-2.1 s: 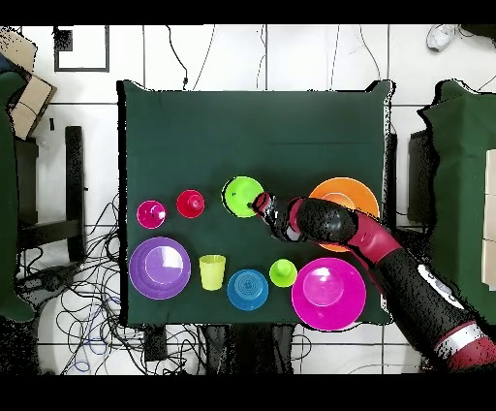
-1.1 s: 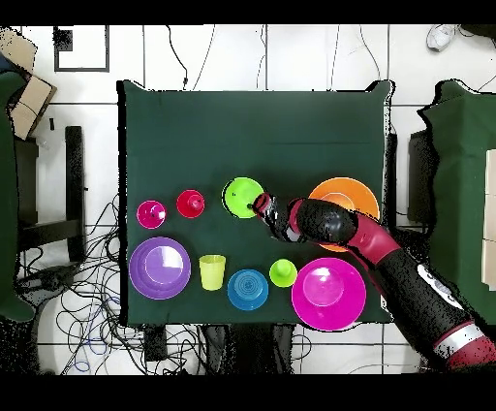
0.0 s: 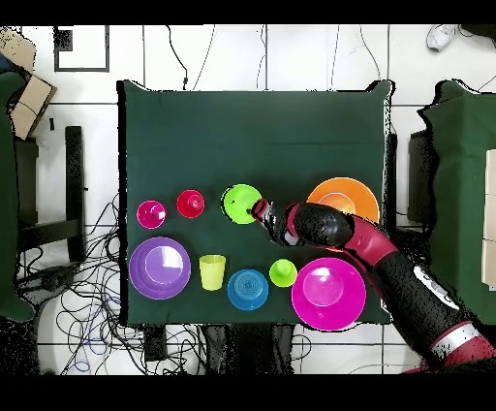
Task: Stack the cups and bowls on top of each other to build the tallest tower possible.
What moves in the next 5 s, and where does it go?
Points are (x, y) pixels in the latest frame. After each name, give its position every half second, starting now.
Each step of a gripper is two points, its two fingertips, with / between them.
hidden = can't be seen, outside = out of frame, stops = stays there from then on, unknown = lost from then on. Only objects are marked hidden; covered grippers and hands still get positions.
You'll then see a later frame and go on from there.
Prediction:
gripper: (252, 211)/(252, 211) (252, 211)/(252, 211) (252, 211)/(252, 211) (252, 211)/(252, 211) (251, 210)/(252, 211) (245, 208)/(255, 214) (245, 208)/(255, 215) (247, 207)/(257, 214) (253, 204)/(263, 211) (259, 200)/(270, 206) (266, 192)/(276, 199)

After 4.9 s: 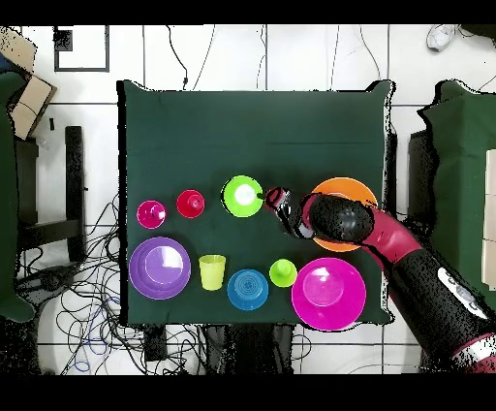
gripper: (263, 194)/(274, 201) (271, 193)/(282, 201) (273, 201)/(285, 209) (271, 208)/(283, 215) (260, 219)/(273, 226) (254, 222)/(267, 228) (255, 220)/(267, 227) (256, 224)/(269, 231) (255, 230)/(267, 238) (249, 234)/(261, 241) (248, 241)/(260, 248)

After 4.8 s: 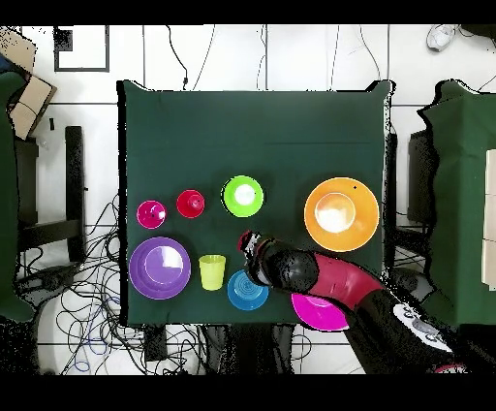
gripper: (248, 237)/(260, 244) (250, 245)/(262, 253) (253, 246)/(264, 255) (248, 246)/(260, 255) (248, 246)/(259, 254) (249, 248)/(260, 256) (244, 250)/(255, 259) (240, 251)/(251, 259) (243, 254)/(254, 263) (242, 259)/(253, 267) (240, 266)/(251, 274)

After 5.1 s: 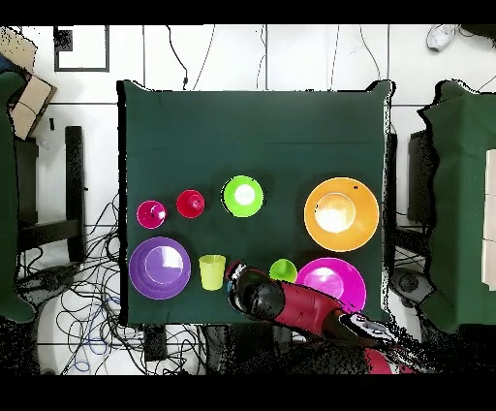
blue bowl: (248, 289) (249, 289) (250, 289) (250, 289) hidden (251, 295) (251, 295) (252, 295) (256, 293) (258, 295) (260, 303)
gripper: (240, 267)/(251, 276) (239, 272)/(250, 280) (239, 273)/(250, 281) (241, 272)/(252, 280) (243, 270)/(254, 278) (248, 261)/(259, 270) (244, 260)/(255, 269) (241, 261)/(251, 269) (238, 264)/(248, 272) (239, 263)/(250, 271) (246, 255)/(257, 264)

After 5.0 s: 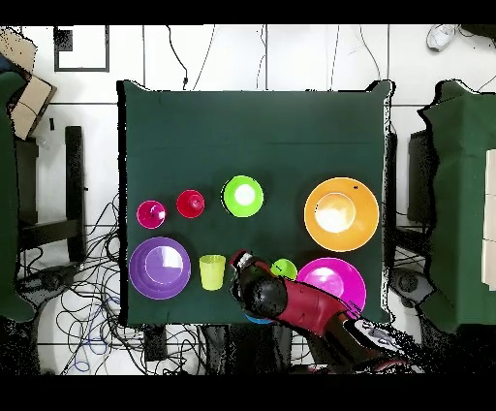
gripper: (247, 254)/(257, 263) (248, 253)/(259, 263) (250, 255)/(261, 265) (253, 259)/(263, 269) (252, 262)/(263, 272) (250, 269)/(260, 279) (247, 276)/(257, 286) (253, 280)/(263, 290) (254, 286)/(264, 297) (253, 291)/(263, 302) (250, 296)/(260, 306)

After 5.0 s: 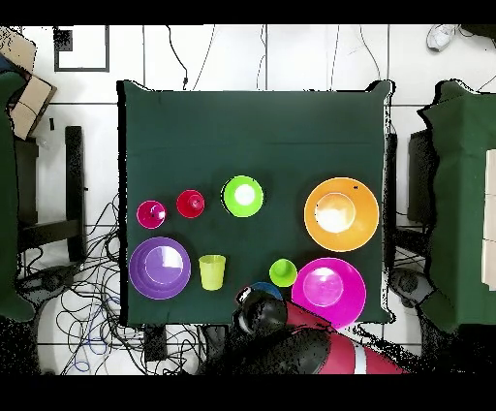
blue bowl: (262, 302) (261, 301) (260, 301) (258, 299) (255, 297) (252, 295) (250, 293) (248, 290) stops
gripper: (250, 296)/(260, 306) (248, 297)/(257, 308) (247, 298)/(257, 308) (248, 292)/(257, 302) (245, 287)/(254, 297) (246, 283)/(256, 293) (247, 279)/(257, 289) (245, 276)/(254, 286) (248, 271)/(257, 281) stops

